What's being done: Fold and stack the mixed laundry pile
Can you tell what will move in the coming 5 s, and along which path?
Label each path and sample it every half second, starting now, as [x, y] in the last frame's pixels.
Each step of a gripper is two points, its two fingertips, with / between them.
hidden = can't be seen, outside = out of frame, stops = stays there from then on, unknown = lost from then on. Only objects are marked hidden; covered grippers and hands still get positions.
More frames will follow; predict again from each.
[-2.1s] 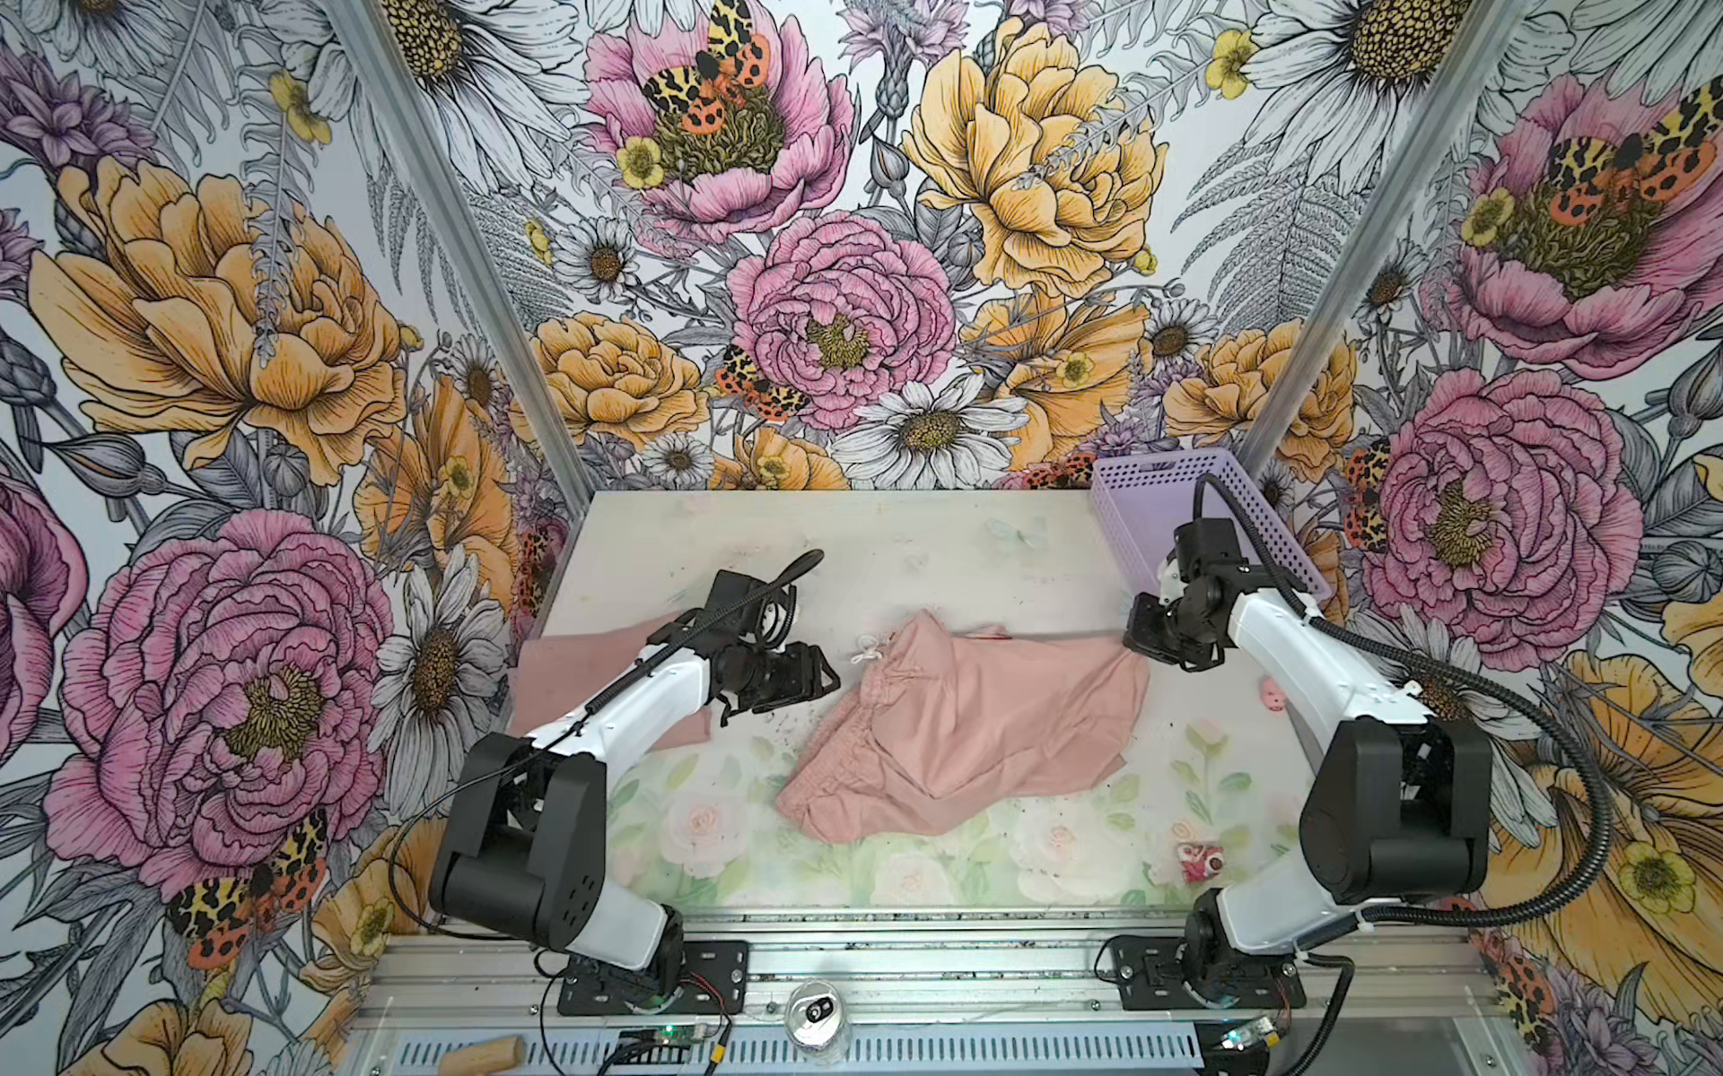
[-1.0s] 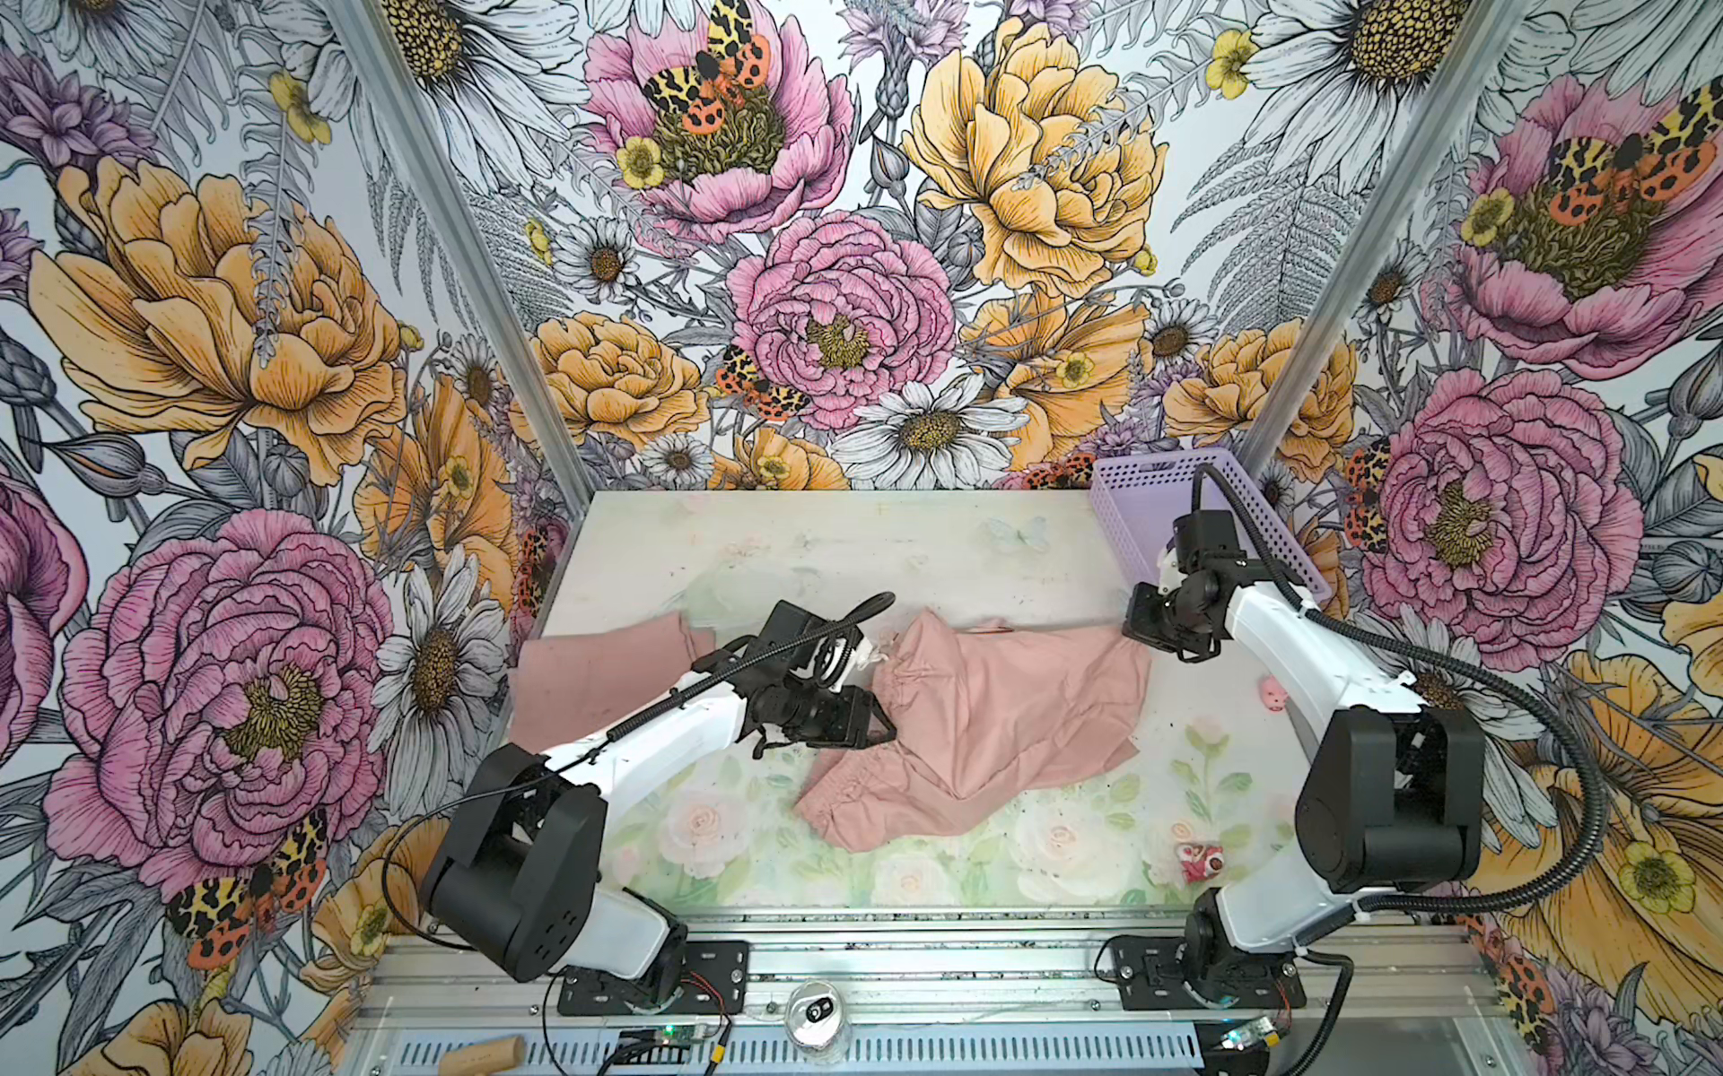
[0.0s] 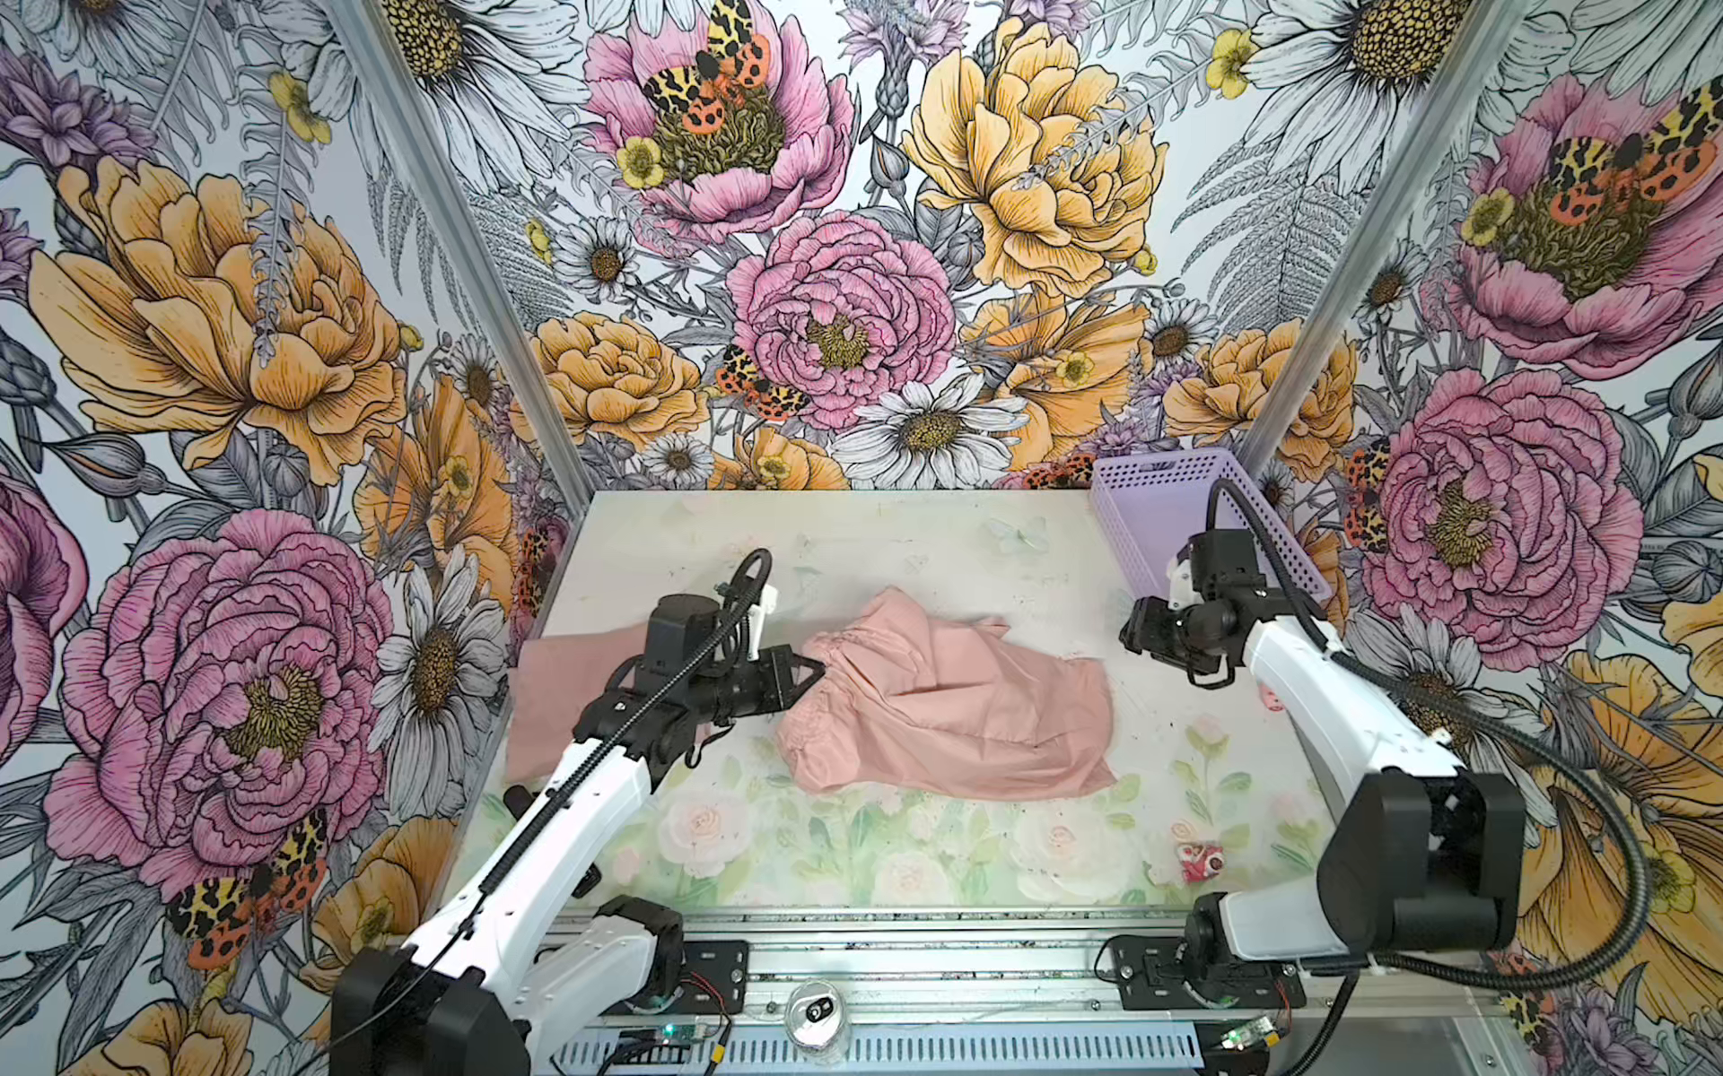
pink drawstring shorts: [942, 705] [920, 705] [909, 651] [905, 700] [894, 718] [885, 720] [883, 719] [899, 667] [950, 557] [979, 554] [962, 608]
left gripper: [824, 670]/[824, 664] [804, 665]/[804, 660] [780, 587]/[778, 582] [765, 643]/[764, 638] [749, 666]/[749, 661] [731, 706]/[731, 688] [727, 717]/[725, 698] [725, 633]/[723, 622] [746, 499]/[744, 494] [720, 474]/[717, 466] [737, 462]/[734, 457]
right gripper: [1120, 632]/[1125, 646] [1075, 722]/[1080, 731] [1111, 632]/[1115, 638] [1127, 659]/[1130, 667] [1089, 731]/[1096, 739] [1052, 721]/[1060, 734] [1064, 694]/[1069, 704] [1115, 606]/[1117, 614] [1230, 457]/[1231, 465] [1326, 419]/[1326, 427] [1242, 415]/[1242, 423]

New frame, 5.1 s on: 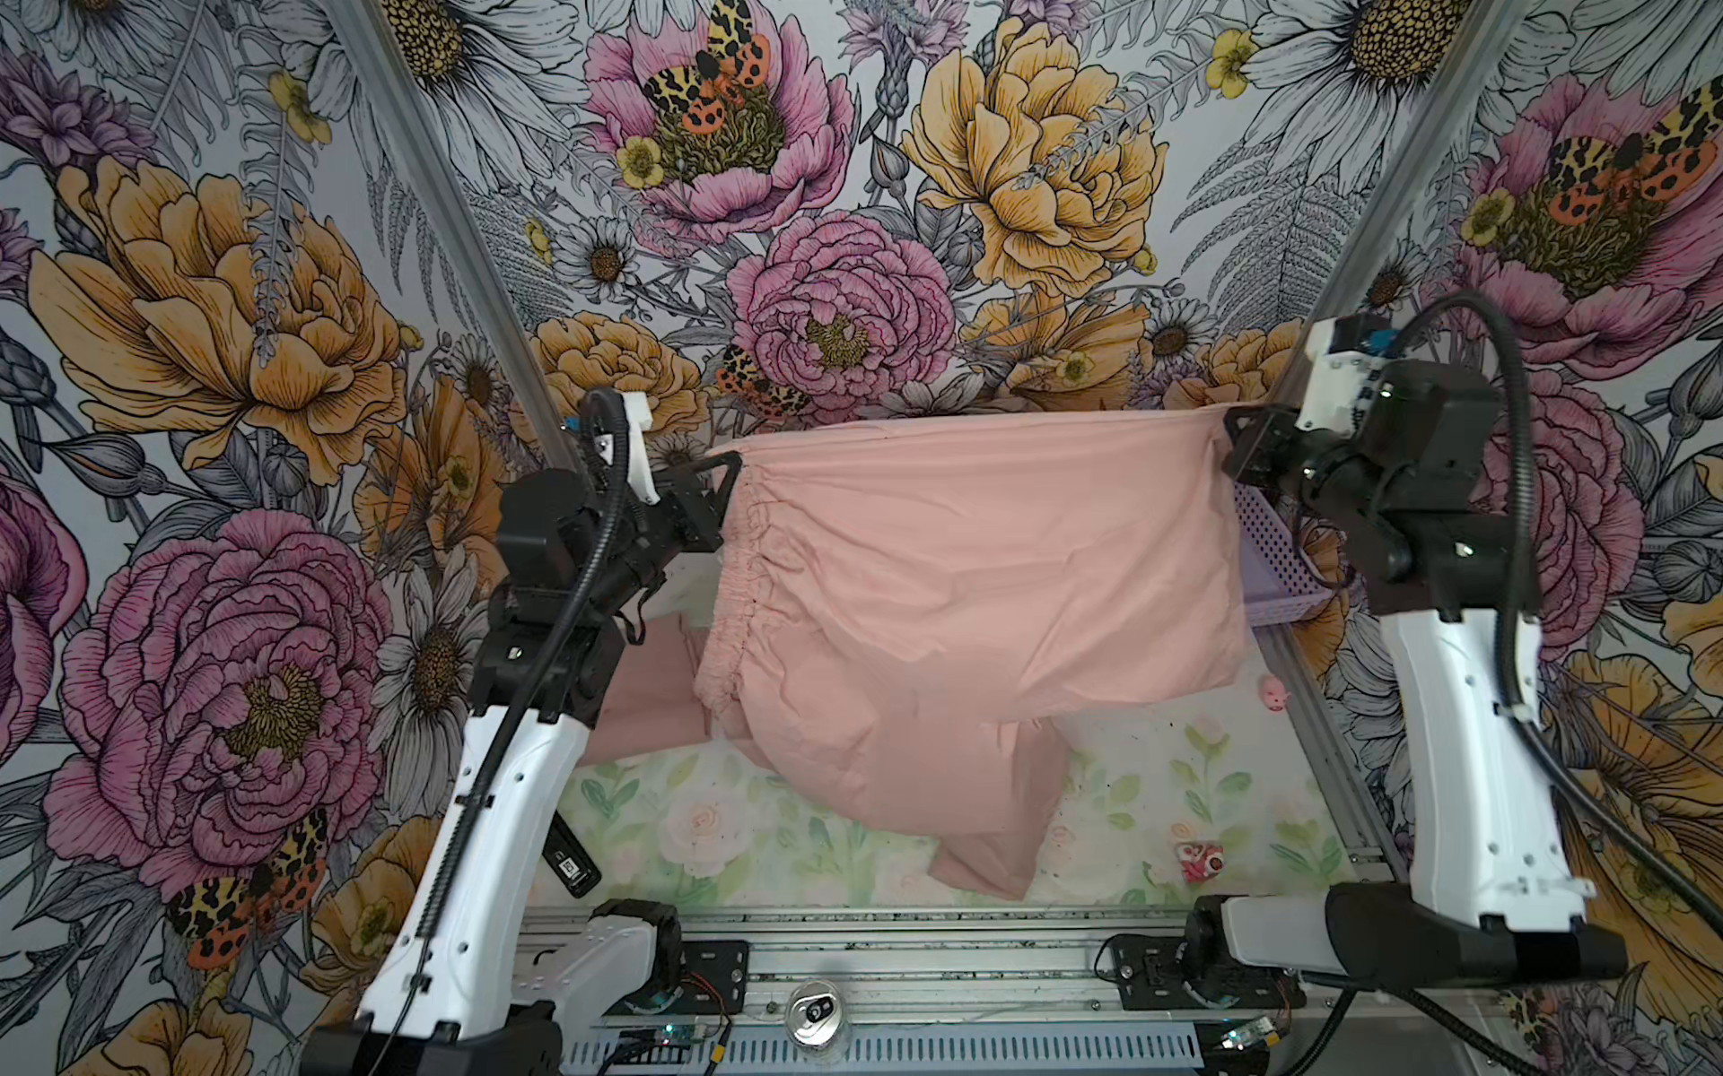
pink drawstring shorts: [959, 619] [907, 691] [899, 691] [896, 691] [912, 686] [937, 677] [942, 675] [942, 675] [941, 675] [942, 679] [948, 689]
left gripper: [740, 460]/[738, 455] [764, 573]/[762, 565] [759, 560]/[757, 546] [748, 601]/[739, 579] [746, 646]/[739, 624] [746, 670]/[740, 651] [783, 716]/[773, 694] [783, 732]/[773, 707] [783, 734]/[777, 721] [768, 732]/[765, 724] [757, 727]/[754, 719]
right gripper: [1225, 414]/[1225, 422] [1066, 535]/[1069, 543] [1053, 554]/[1053, 576] [1039, 730]/[1044, 745] [1070, 737]/[1075, 750] [1112, 674]/[1117, 685] [1117, 691]/[1125, 710] [1072, 807]/[1080, 826] [1070, 820]/[1078, 837] [1103, 815]/[1112, 832] [1122, 812]/[1133, 831]

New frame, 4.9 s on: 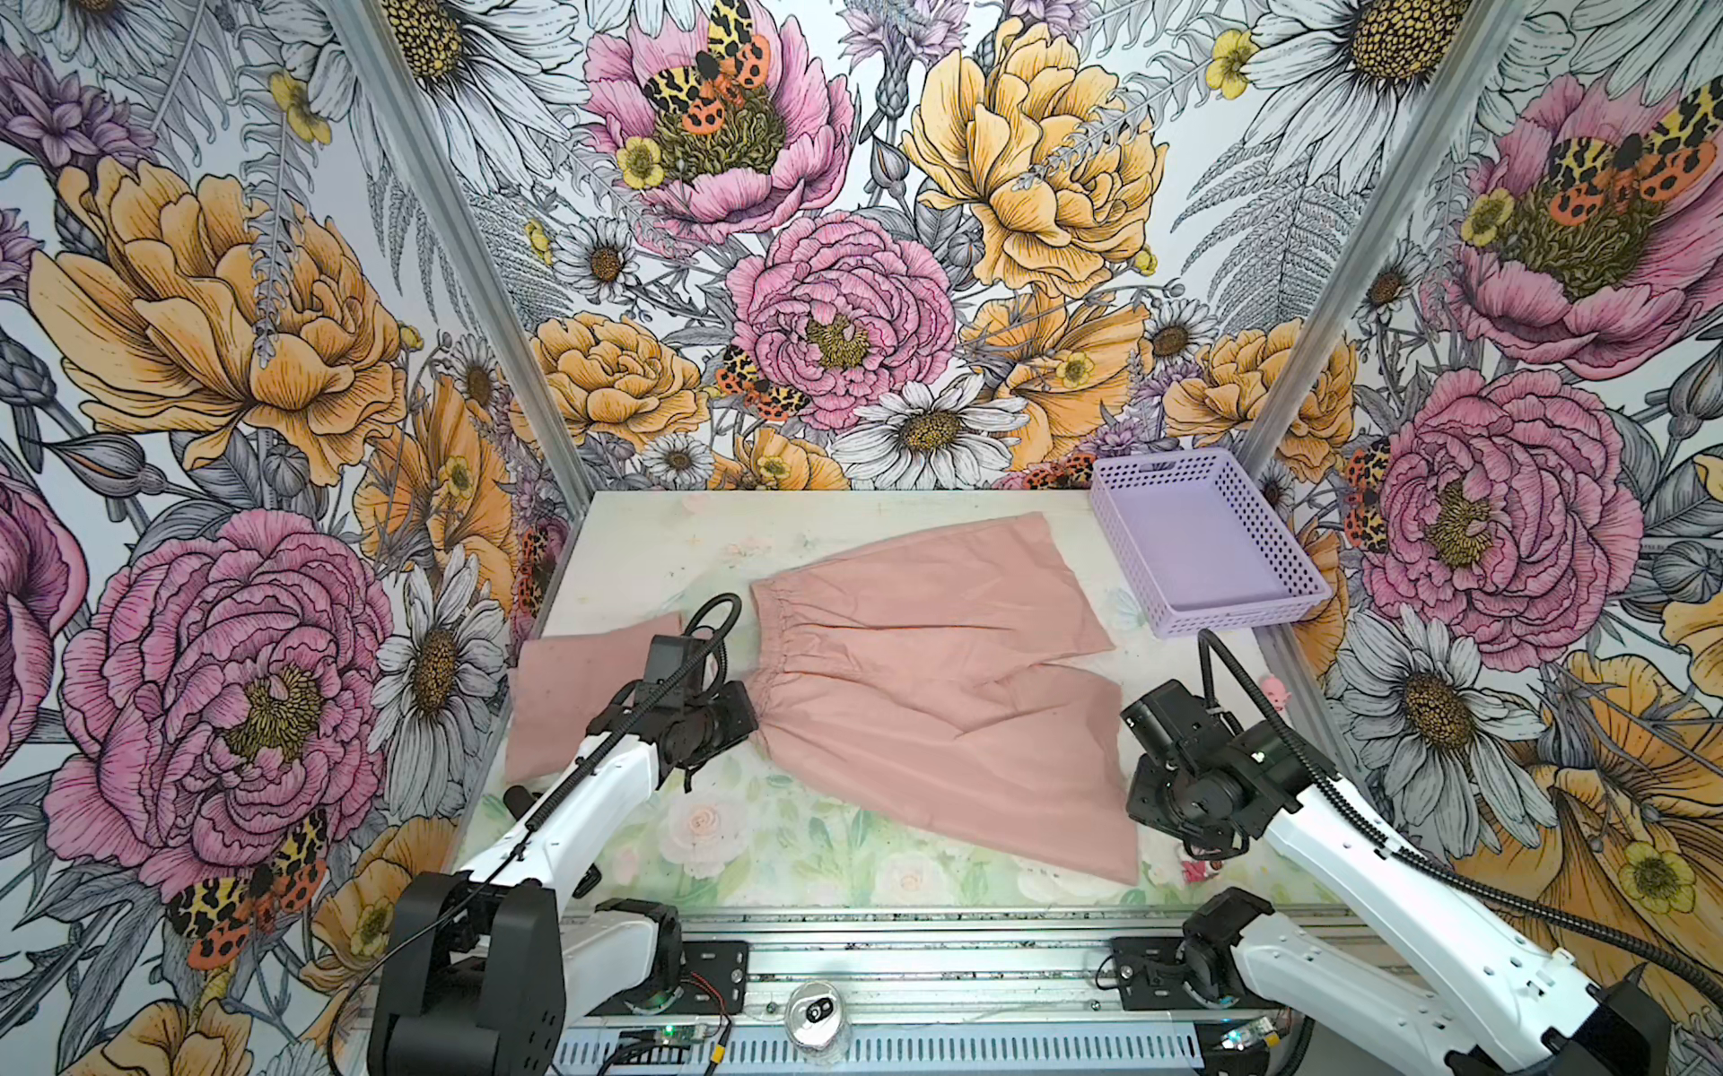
left gripper: [757, 726]/[754, 718] [757, 732]/[754, 724] [748, 732]/[746, 724] [746, 721]/[743, 713] [754, 751]/[751, 742] [763, 748]/[761, 740] [774, 713]/[770, 703] [775, 701]/[767, 683] [764, 737]/[757, 713] [777, 768]/[783, 738] [785, 794]/[795, 764]
right gripper: [1128, 802]/[1139, 820] [1098, 853]/[1109, 872] [1082, 863]/[1090, 877] [1115, 802]/[1120, 810] [1171, 769]/[1174, 777] [1166, 741]/[1169, 749] [1121, 667]/[1125, 675] [1096, 613]/[1101, 621] [1096, 613]/[1101, 621] [1097, 608]/[1102, 617] [1090, 600]/[1096, 608]

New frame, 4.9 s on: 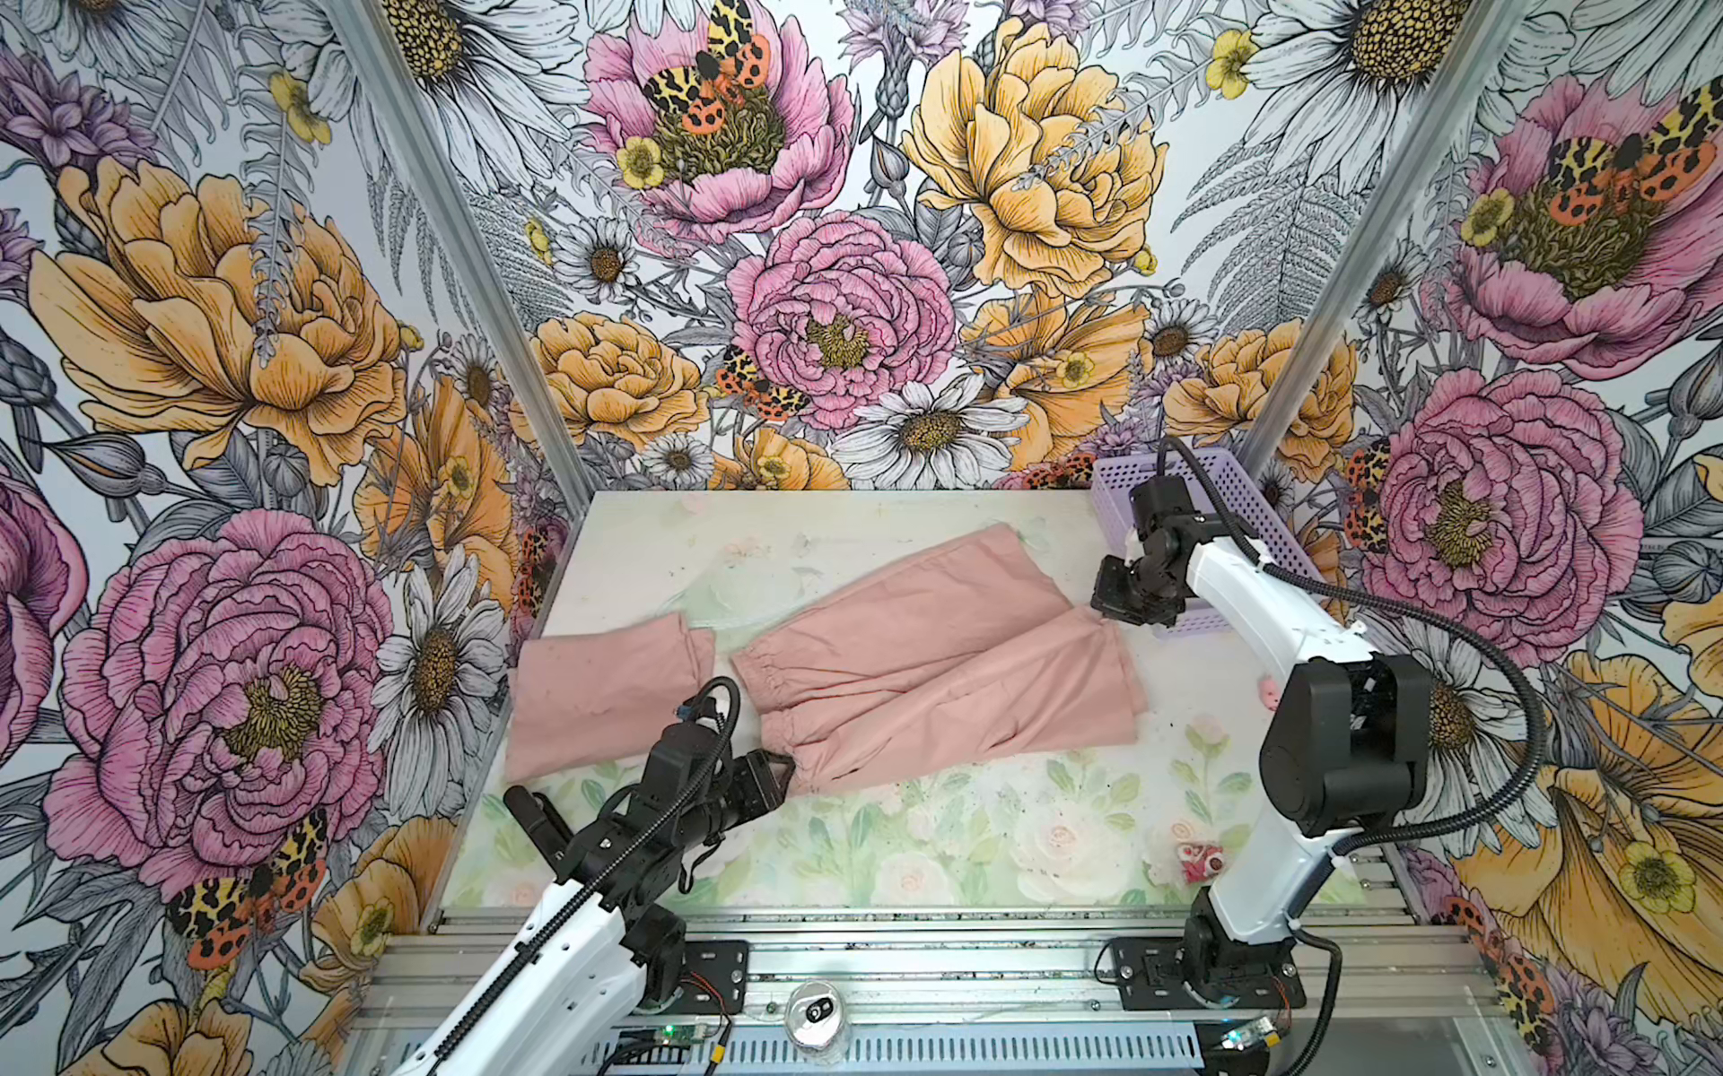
pink drawstring shorts: [948, 670] [948, 670] [953, 664] [949, 663] [944, 662] [929, 667] [917, 671] [914, 664] [915, 656] stops
left gripper: [783, 794]/[794, 764] [790, 794]/[801, 766] [800, 748]/[802, 737] [800, 769]/[802, 760] [790, 777]/[791, 769] [769, 771]/[769, 763] [755, 753]/[754, 745] [748, 722]/[746, 714] [748, 700]/[745, 690] [747, 682]/[744, 673] [746, 672]/[743, 664]
right gripper: [1090, 600]/[1096, 608] [1090, 600]/[1096, 608] [1115, 605]/[1120, 613] [1172, 598]/[1176, 606] [1118, 532]/[1120, 540] [1035, 498]/[1038, 506] [1005, 511]/[1008, 519] [997, 519]/[1001, 527] [1012, 534]/[1025, 544] [1039, 574]/[1059, 586] [1072, 621]/[1085, 635]

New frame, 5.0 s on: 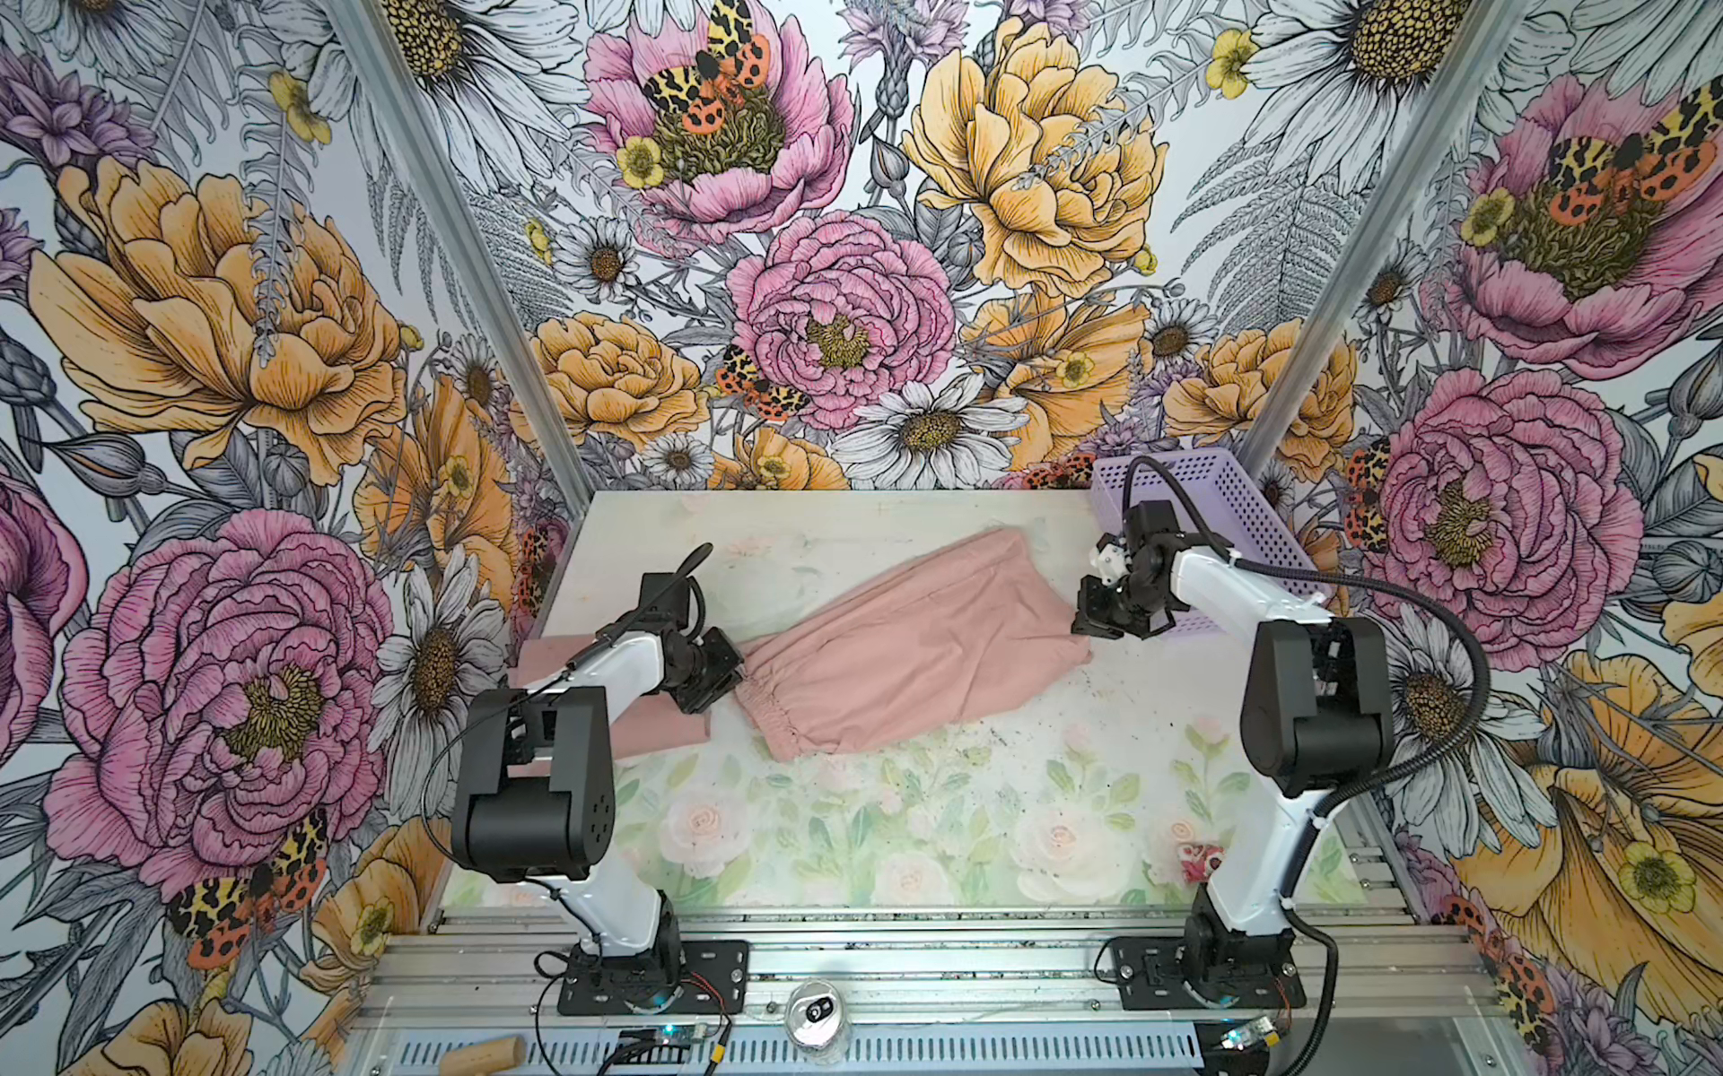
left gripper: [746, 672]/[743, 664] [738, 668]/[735, 660] [735, 667]/[732, 659] [735, 667]/[732, 659] [735, 667]/[732, 659] [735, 667]/[732, 659] [728, 654]/[725, 646] [724, 650]/[726, 634] [700, 640]/[725, 615] [738, 663]/[776, 639] [759, 674]/[797, 654]
right gripper: [1072, 621]/[1085, 635] [1063, 595]/[1083, 609] [1028, 570]/[1048, 584] [1012, 558]/[1031, 571] [1015, 566]/[1033, 580] [1029, 570]/[1038, 579] [1040, 530]/[1047, 538] [1024, 515]/[1032, 523] [1013, 540]/[1030, 553] [1008, 585]/[1029, 596] [1050, 638]/[1065, 653]

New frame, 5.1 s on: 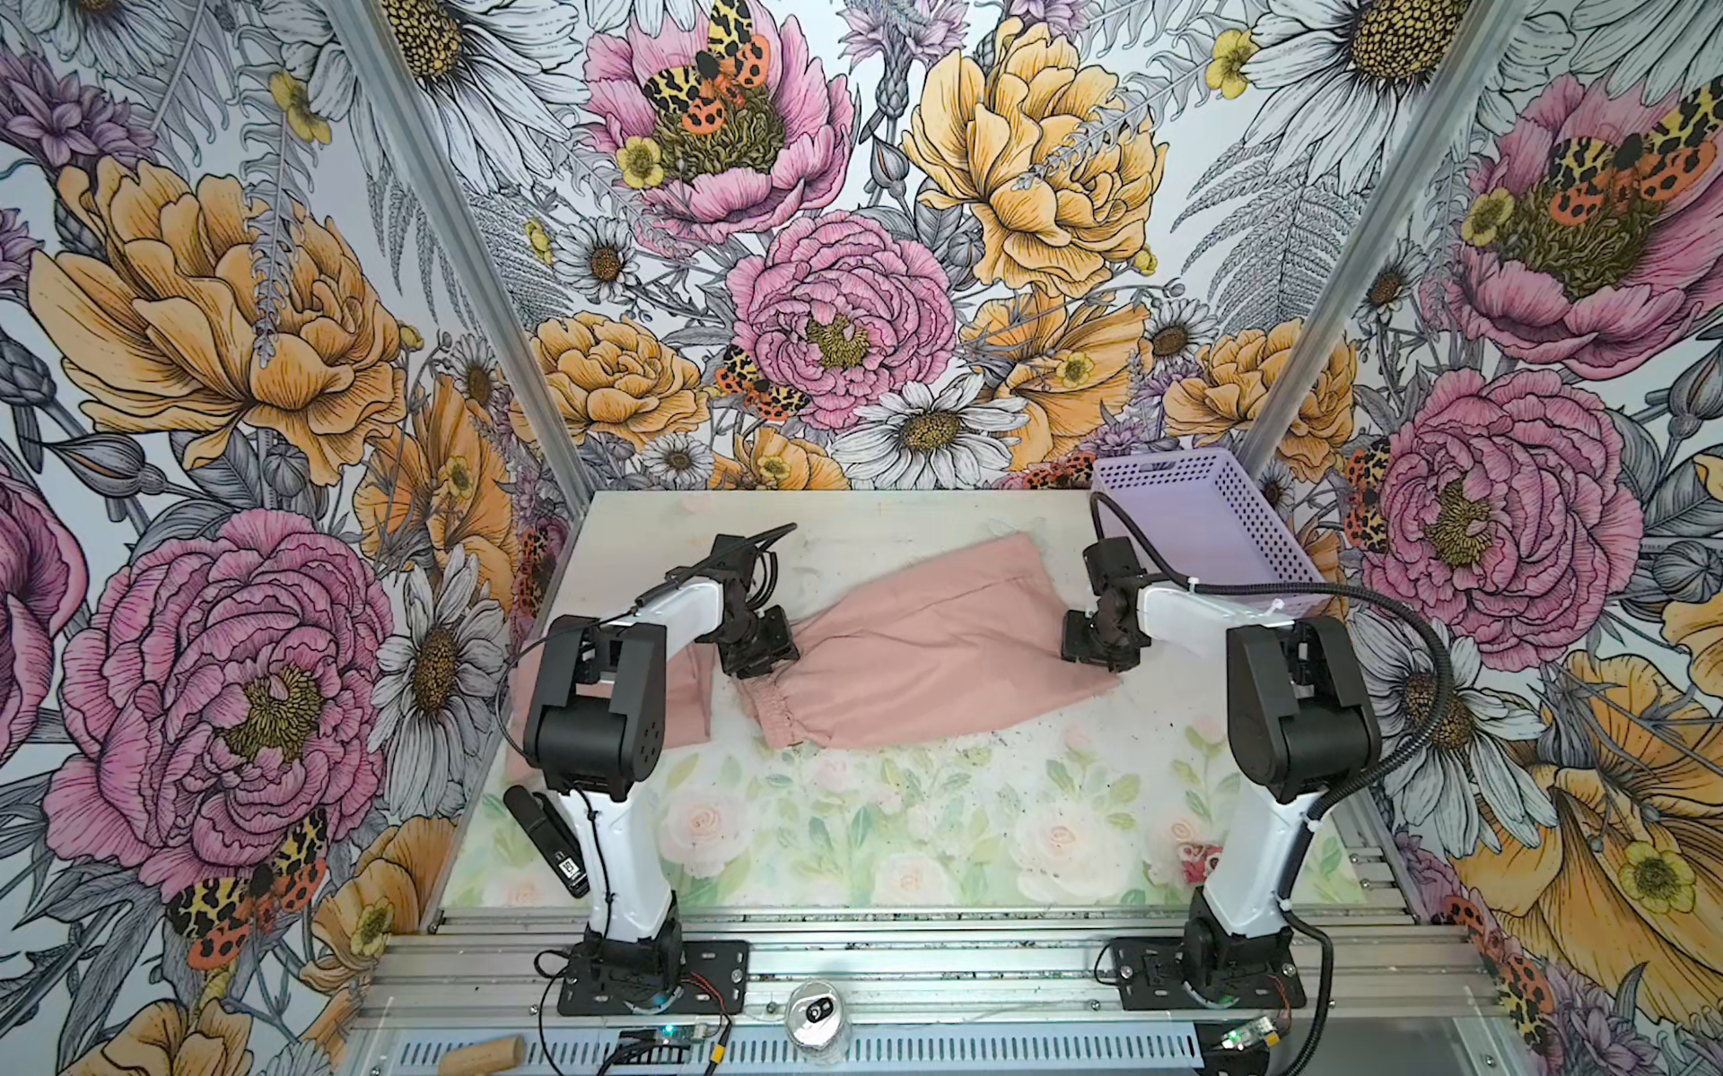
pink drawstring shorts: [931, 654] [931, 656] [931, 656] [933, 656] [942, 656] [936, 652] [888, 652] [866, 674] [848, 691] [864, 690] [880, 689]
left gripper: [762, 675]/[800, 656] [751, 656]/[801, 627] [739, 699]/[773, 675] [750, 706]/[777, 683] [770, 697]/[783, 683] [768, 656]/[774, 645] [736, 623]/[744, 615] [740, 620]/[748, 612] [759, 613]/[768, 605] [827, 612]/[837, 607] [894, 611]/[907, 608]
right gripper: [1061, 648]/[1074, 664] [1080, 662]/[1093, 675] [1079, 650]/[1090, 664] [1076, 648]/[1087, 661] [1074, 646]/[1085, 659] [1045, 639]/[1056, 652] [911, 628]/[925, 642] [843, 646]/[857, 663] [812, 666]/[828, 687] [872, 675]/[888, 691] [933, 684]/[949, 696]

